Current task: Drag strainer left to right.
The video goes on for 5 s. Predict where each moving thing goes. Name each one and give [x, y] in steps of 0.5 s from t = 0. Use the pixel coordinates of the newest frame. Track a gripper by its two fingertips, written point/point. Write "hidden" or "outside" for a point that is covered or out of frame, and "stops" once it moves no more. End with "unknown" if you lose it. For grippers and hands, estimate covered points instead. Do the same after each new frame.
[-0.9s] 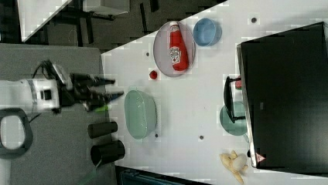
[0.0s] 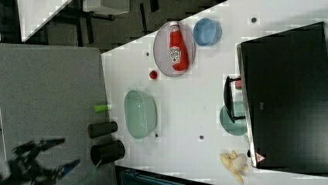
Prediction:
green oval strainer: [140, 114] [140, 114] [140, 114] [140, 114] [141, 114] [143, 113] [145, 113] [152, 111] [163, 108] [174, 105] [183, 105]
black robot gripper: [65, 140]/[80, 161] [102, 129]/[112, 143] [120, 119]/[126, 134] [132, 113]/[136, 130] [142, 109]/[145, 127] [146, 107]/[148, 126] [150, 104]/[151, 125] [157, 101]/[159, 122] [170, 96]/[171, 119] [182, 92]/[183, 115] [191, 90]/[192, 115]

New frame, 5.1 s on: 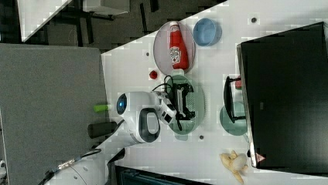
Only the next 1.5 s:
green oval strainer: [185, 105] [194, 107] [198, 108] [198, 108]
black robot gripper: [193, 90]/[195, 115] [205, 93]/[205, 119] [210, 95]/[211, 119] [210, 95]/[211, 118]

